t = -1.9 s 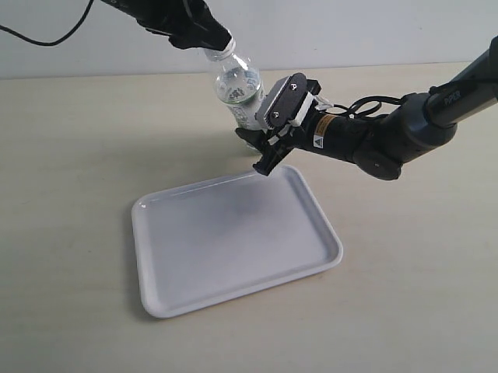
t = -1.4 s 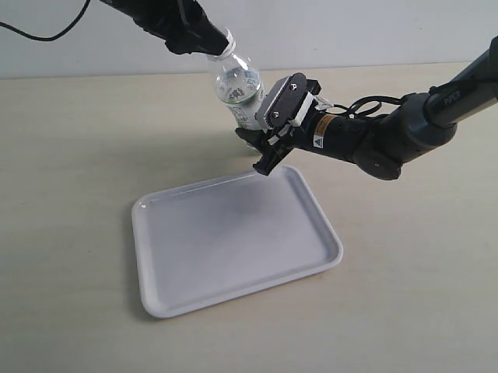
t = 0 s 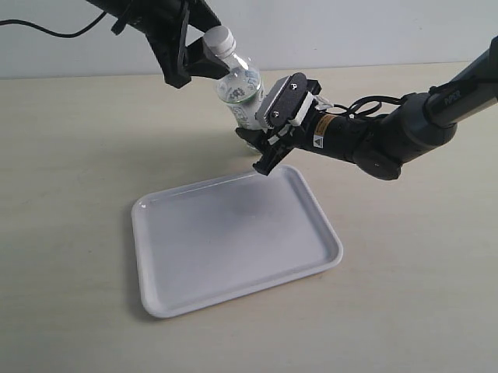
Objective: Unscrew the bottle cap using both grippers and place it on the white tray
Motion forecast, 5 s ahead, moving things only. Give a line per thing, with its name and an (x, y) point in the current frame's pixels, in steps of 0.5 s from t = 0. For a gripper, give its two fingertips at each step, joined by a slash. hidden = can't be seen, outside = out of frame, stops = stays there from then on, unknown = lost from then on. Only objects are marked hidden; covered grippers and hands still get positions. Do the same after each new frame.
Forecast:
robot's left gripper: (217, 29)/(225, 74) (219, 30)/(229, 73) (220, 35)/(229, 64) (216, 37)/(232, 59) (213, 40)/(233, 55) (212, 37)/(236, 56) (213, 36)/(236, 57) (217, 20)/(236, 48) (214, 24)/(233, 58) (217, 26)/(229, 64) (216, 29)/(228, 68)

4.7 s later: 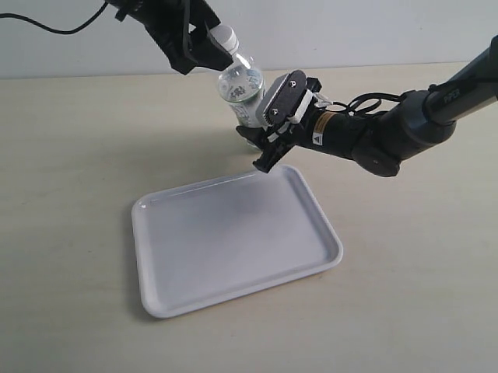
robot's left gripper: (216, 27)/(229, 66) (216, 29)/(227, 68) (216, 30)/(227, 69) (217, 36)/(228, 75) (217, 34)/(229, 72) (219, 36)/(228, 63) (215, 39)/(232, 58) (211, 43)/(234, 53) (210, 41)/(239, 52) (211, 37)/(237, 47) (211, 29)/(234, 40)

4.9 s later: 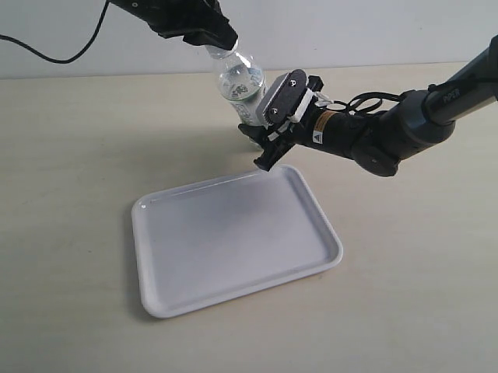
white bottle cap: (221, 39) (219, 37) (223, 37) (223, 38) (221, 39) (220, 41) (218, 44) (218, 45) (219, 45) (223, 46) (223, 61)
robot's left gripper: (212, 33)/(235, 43) (210, 28)/(234, 39) (203, 21)/(240, 39) outside/(202, 16) (214, 9)/(216, 64) (224, 12)/(225, 67) (224, 21)/(225, 74) (219, 27)/(219, 70) (217, 35)/(217, 69) (214, 43)/(229, 66) (209, 16)/(236, 26)

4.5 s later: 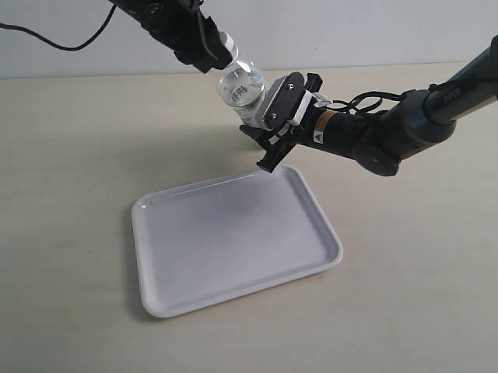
clear plastic bottle with lime label: (245, 93) (251, 88) (256, 83) (261, 79) (261, 79) (261, 79) (261, 79) (264, 78) (267, 78) (269, 80) (272, 83)
white bottle cap: (223, 46) (223, 61) (222, 76) (226, 117) (234, 207) (236, 226) (235, 233) stops
robot's left gripper: (214, 43)/(229, 66) (209, 16)/(236, 26) outside/(222, 7) (218, 111)/(226, 140) (231, 199)/(231, 230) (234, 219)/(233, 248) (234, 219)/(234, 257) (240, 187)/(241, 228) (230, 197)/(230, 198) (231, 193)/(231, 194) (233, 188)/(233, 189)
robot's right gripper: (242, 128)/(261, 95) (243, 127)/(262, 95) (246, 119)/(270, 93) (249, 115)/(275, 93) (249, 116)/(275, 93) (249, 116)/(275, 93) (249, 116)/(275, 93) (248, 114)/(275, 93) (247, 112)/(276, 96) (243, 113)/(279, 92) (251, 101)/(289, 79)

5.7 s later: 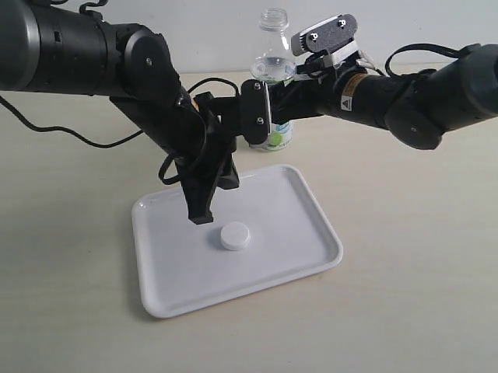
robot's left gripper: (233, 187)/(233, 188) (218, 178)/(218, 178) (192, 151)/(192, 151) (106, 136)/(106, 136) (5, 197)/(6, 198) (10, 226)/(10, 227) stops
robot's right gripper: (253, 91)/(295, 69) (273, 64)/(322, 43) (374, 51)/(445, 35) (362, 147)/(422, 114) (379, 189)/(379, 188) (378, 189)/(378, 189) (378, 189)/(378, 189) outside outside outside outside

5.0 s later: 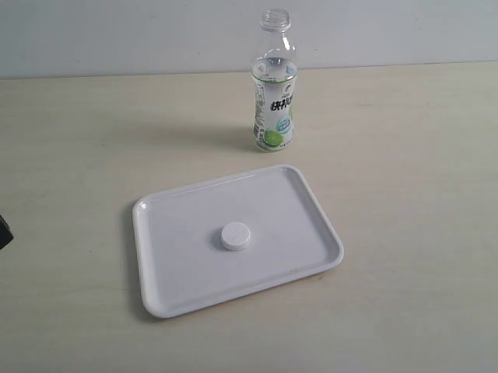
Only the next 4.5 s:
robot's left gripper: (9, 226)/(10, 227) (9, 226)/(10, 227) (8, 226)/(8, 227) outside outside outside outside stops

